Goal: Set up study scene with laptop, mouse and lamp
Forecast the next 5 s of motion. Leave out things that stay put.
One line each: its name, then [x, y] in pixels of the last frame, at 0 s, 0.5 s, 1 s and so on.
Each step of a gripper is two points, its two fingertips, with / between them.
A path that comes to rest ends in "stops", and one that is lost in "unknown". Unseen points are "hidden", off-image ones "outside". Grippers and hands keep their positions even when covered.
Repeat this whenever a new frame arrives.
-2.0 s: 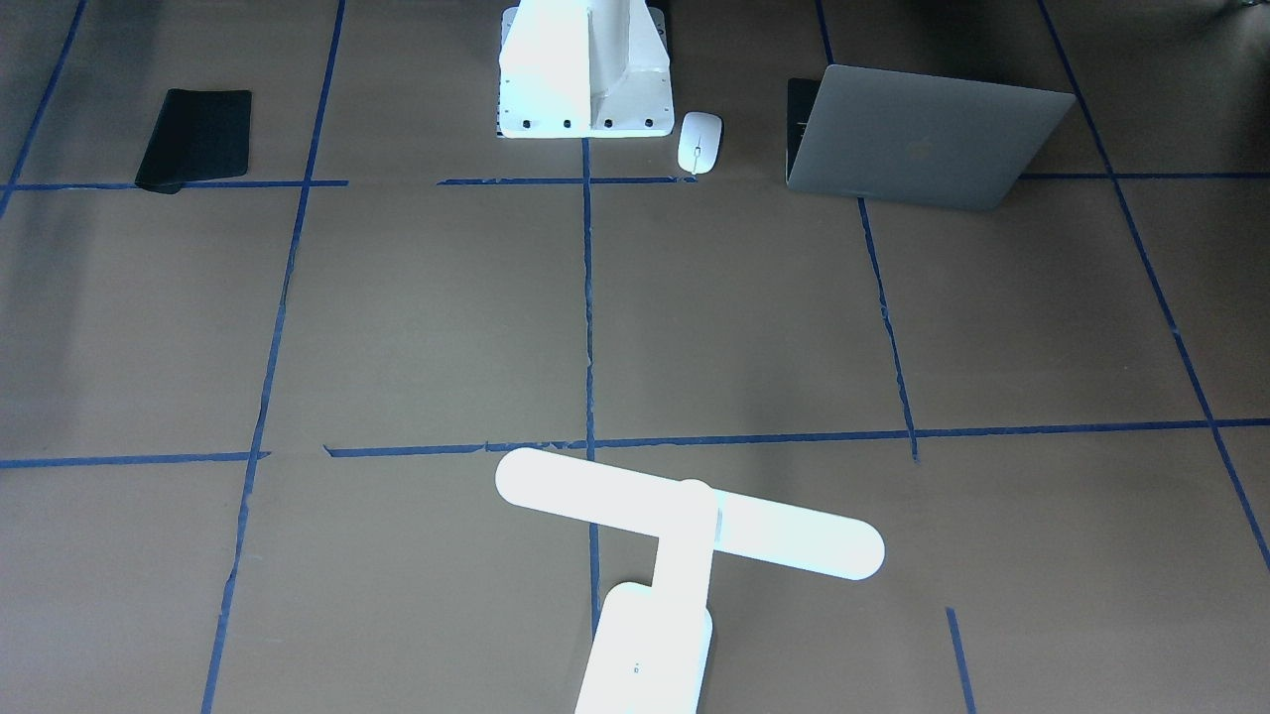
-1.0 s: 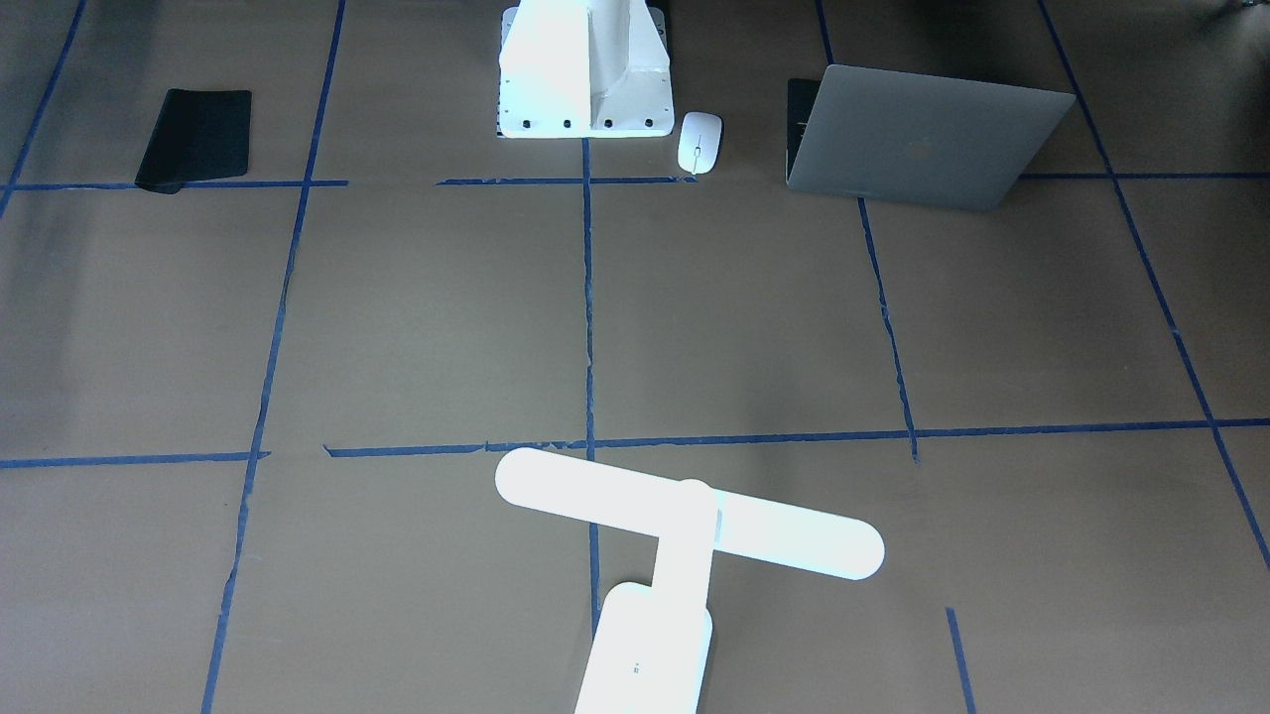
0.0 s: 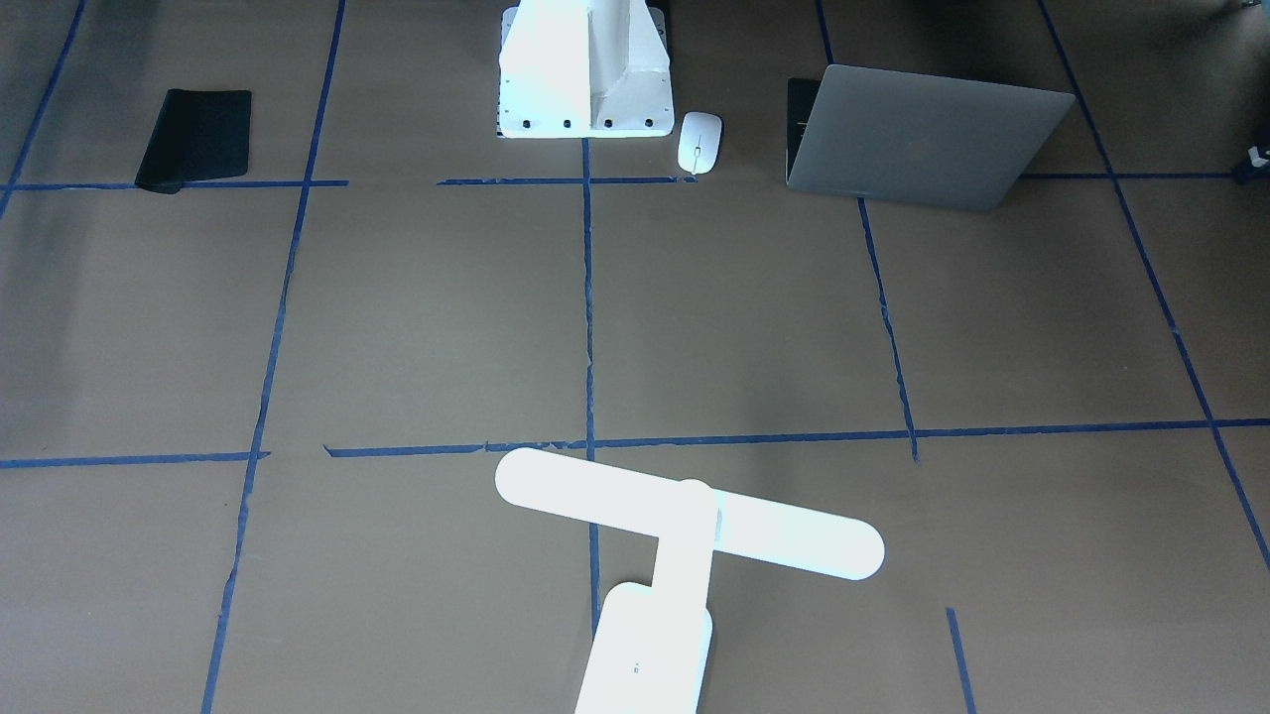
grey laptop: [919, 137] [919, 137] [919, 137] [919, 137] [919, 137] [919, 137] [920, 137] [923, 139] [896, 195] [868, 256] [794, 302]
robot's left gripper: outside/[1240, 180] [1209, 119]/[1146, 123] [1114, 60]/[1063, 84] [1037, 41]/[998, 76] [985, 58]/[959, 103] [960, 61]/[941, 106] [946, 80]/[939, 112] [940, 104]/[939, 107] [949, 137]/[948, 140] [897, 209]/[896, 212] [798, 277]/[797, 280]

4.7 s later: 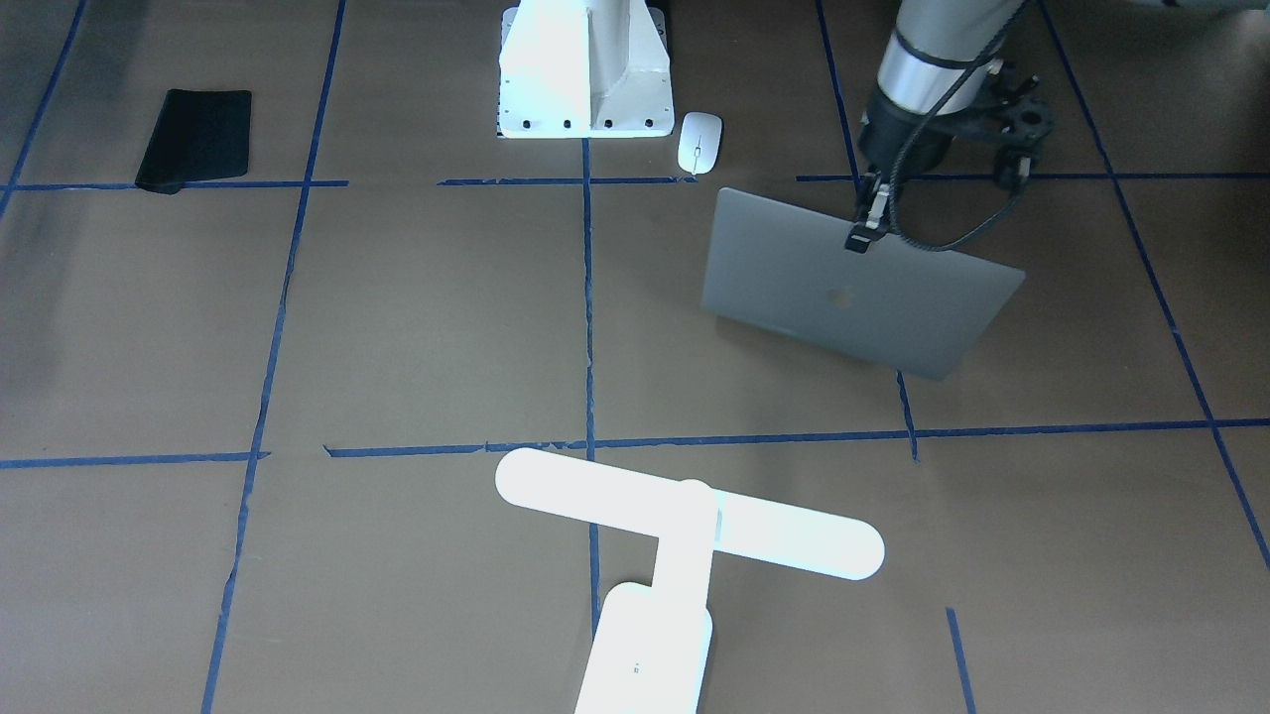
grey laptop: [855, 282] [748, 318] [641, 354] [611, 381] [605, 396] [610, 404] [615, 412] stops
robot's left gripper: [861, 242]/[860, 245] [730, 302]/[729, 305] [605, 347]/[604, 351] [595, 395]/[595, 399] [598, 407]/[598, 411] [617, 434]/[618, 441] [609, 389]/[607, 447] [655, 288]/[638, 356] [704, 201]/[668, 250] [724, 188]/[675, 225] [757, 167]/[693, 179]
robot's right gripper: outside outside outside outside outside outside outside outside [19, 257]/outside [69, 211]/[8, 213] [115, 191]/[58, 187]

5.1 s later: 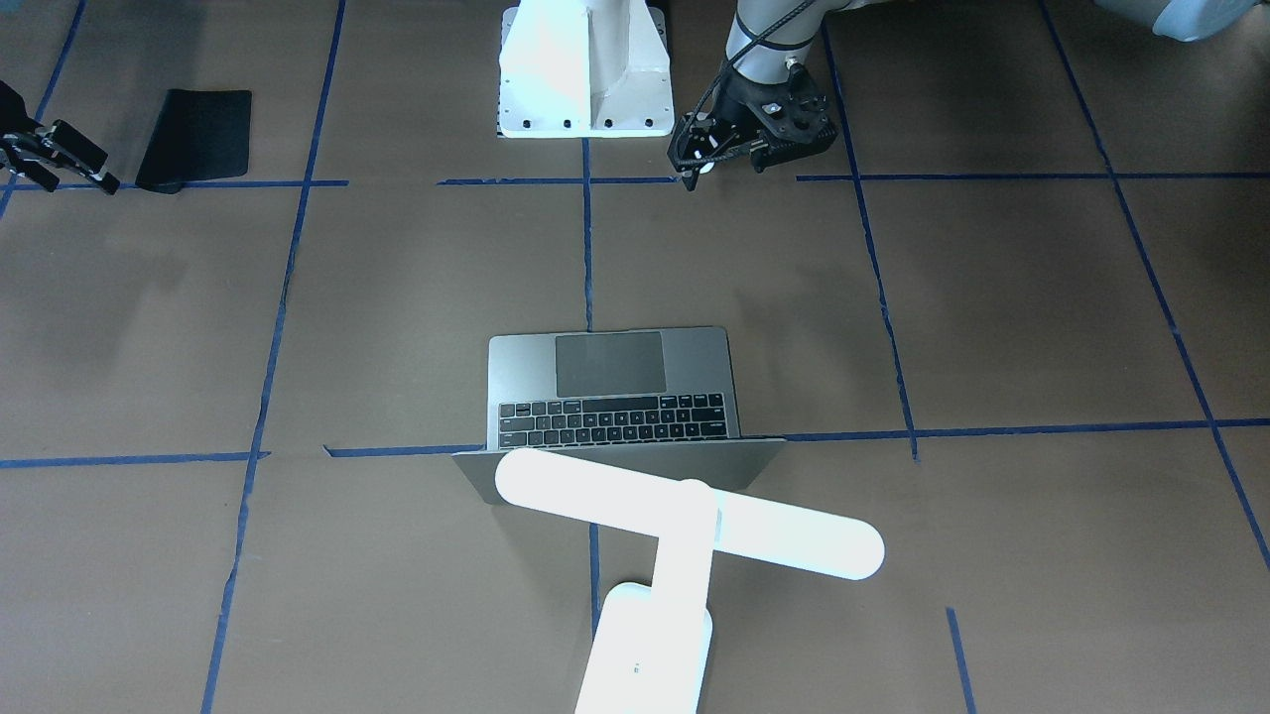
black mouse pad: [196, 139] [196, 139] [196, 139] [196, 139] [196, 139] [213, 144] [231, 150] [267, 205] [315, 292] [354, 360] [375, 381]
robot's left gripper: [759, 164]/[695, 174] [776, 135]/[709, 136] [777, 133]/[711, 133] [776, 131]/[710, 131] [778, 123]/[710, 121] [778, 121]/[710, 119] [777, 116]/[709, 112] [776, 112]/[708, 108] [775, 111]/[707, 107] [776, 120]/[707, 116] [773, 123]/[704, 118]
robot's right gripper: [118, 190]/[62, 185] [178, 180]/[121, 174] [183, 173]/[134, 168] [174, 172]/[128, 167] [169, 176]/[130, 171] [156, 177]/[148, 176] [178, 176]/[177, 176] [231, 216]/[230, 216] [279, 326]/[278, 326] [329, 406]/[328, 406] [368, 440]/[367, 440]

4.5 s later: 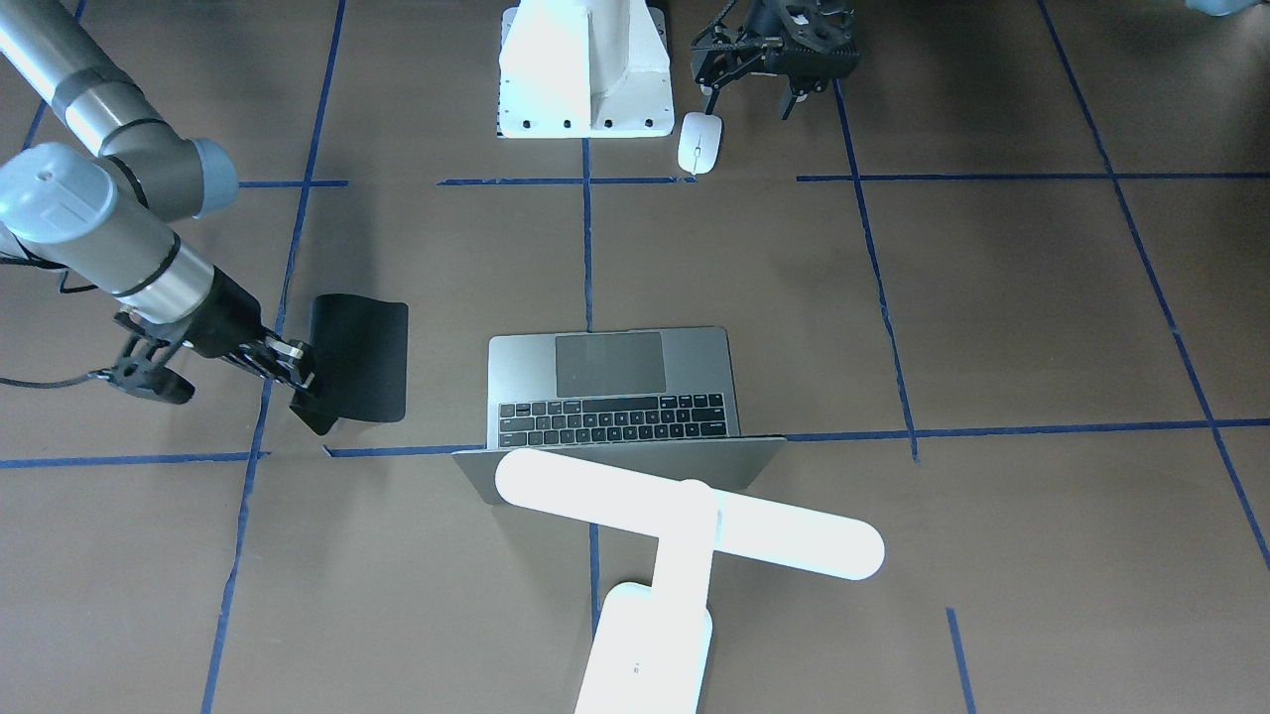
black mouse pad: [355, 361] [377, 383] [398, 405] [413, 420] stops
white computer mouse: [698, 141] [698, 141] [698, 141] [698, 141] [698, 141] [698, 141] [698, 141] [698, 141] [697, 142] [686, 147] [653, 164]
robot's left gripper: [776, 121]/[707, 117] [773, 123]/[704, 118] [768, 120]/[700, 115] [765, 116]/[701, 105] [754, 129]/[693, 118] [738, 148]/[680, 136] [732, 144]/[676, 131] [732, 147]/[676, 135] [723, 152]/[672, 141] [712, 154]/[676, 146] [677, 166]/[638, 156]
robot's right gripper: [335, 411]/[334, 411] [370, 442]/[369, 442] [384, 451]/[364, 448] [332, 456]/[276, 448] [274, 457]/[218, 449] [272, 453]/[217, 445] [277, 450]/[222, 443] [280, 448]/[224, 441] [279, 447]/[223, 439] [278, 446]/[222, 439] [272, 437]/[217, 431]

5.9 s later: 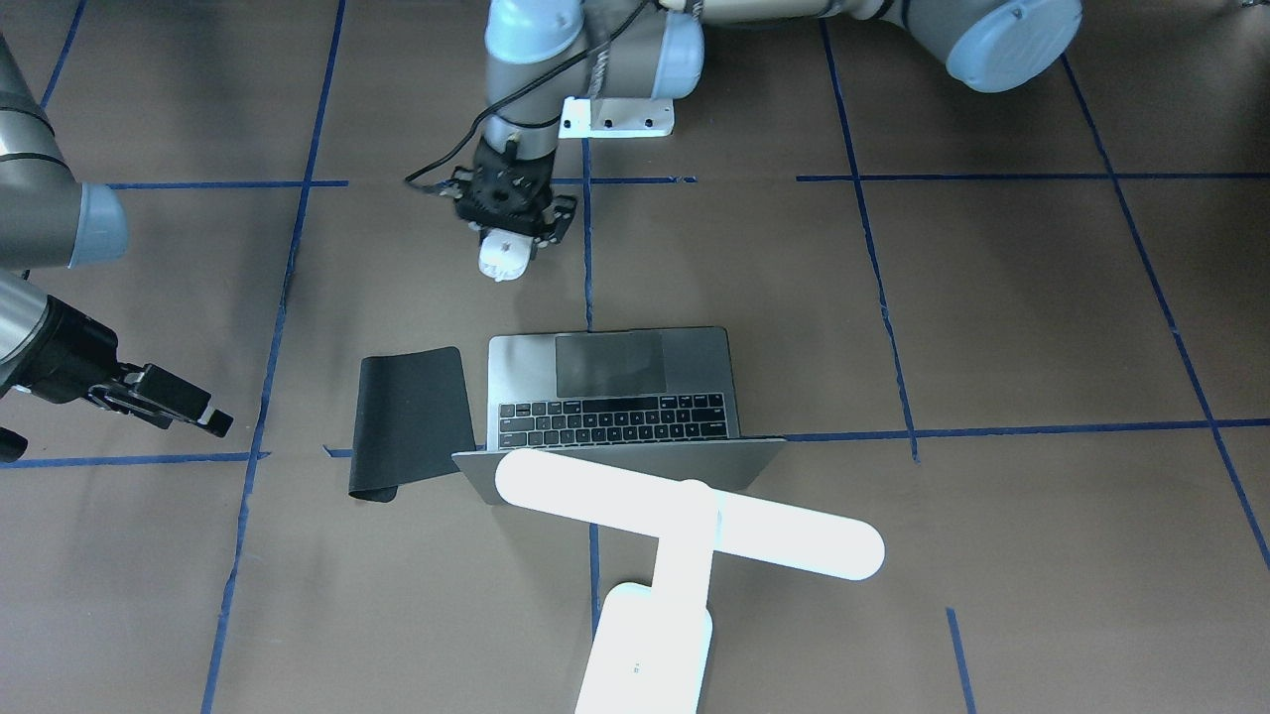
white computer mouse: [506, 246] [465, 298] [423, 350] [398, 391] [406, 405] [415, 419] stops
robot's left gripper: [529, 257]/[486, 246] [447, 320]/[402, 310] [421, 373]/[374, 367] [426, 404]/[378, 400] [443, 422]/[394, 420] [447, 418]/[372, 413] [415, 415]/[334, 407] [408, 414]/[320, 400] [486, 386]/[399, 369] [628, 375]/[548, 355] [868, 392]/[792, 365]
robot's right gripper: [227, 429]/[174, 423] [209, 422]/[155, 417] [201, 413]/[147, 408] [201, 411]/[147, 407] [203, 408]/[149, 405] [205, 405]/[151, 403] [198, 403]/[144, 400] [162, 401]/[109, 398] [113, 406]/[63, 399] [45, 403]/outside outside

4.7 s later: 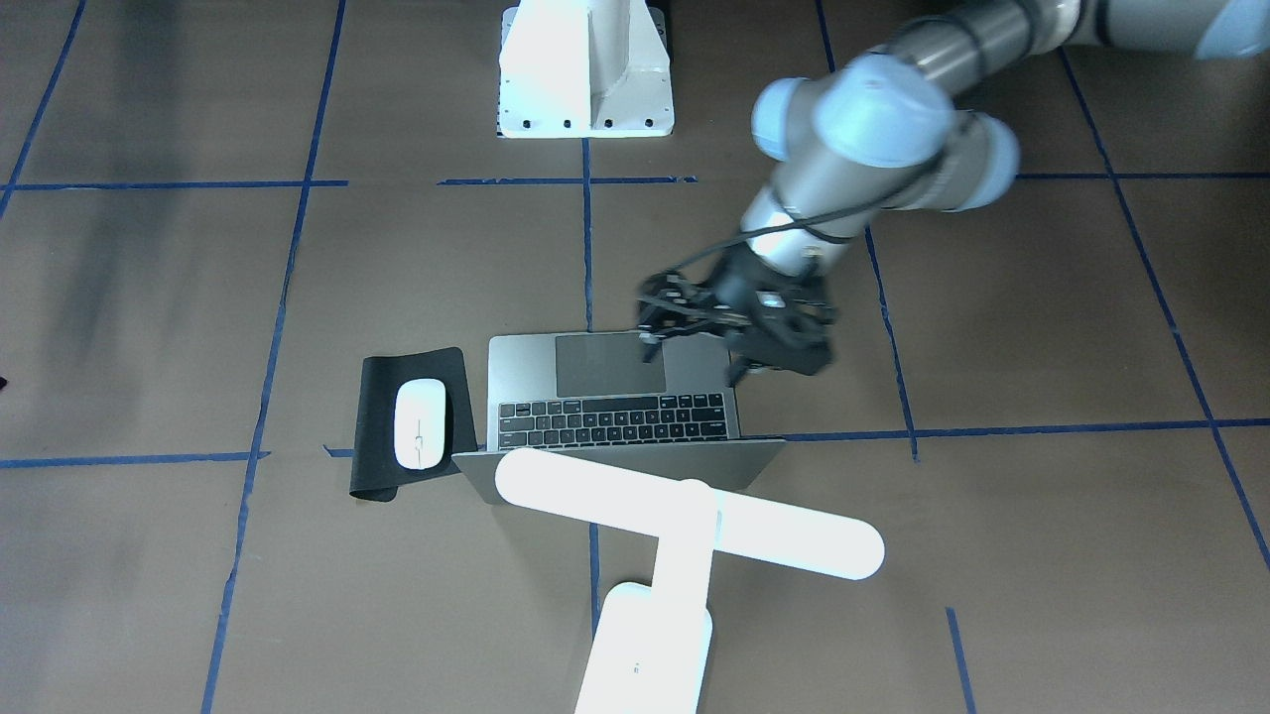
robot's left gripper: [722, 382]/[645, 359] [974, 398]/[897, 369] [1207, 397]/[1116, 373] outside outside outside outside stops

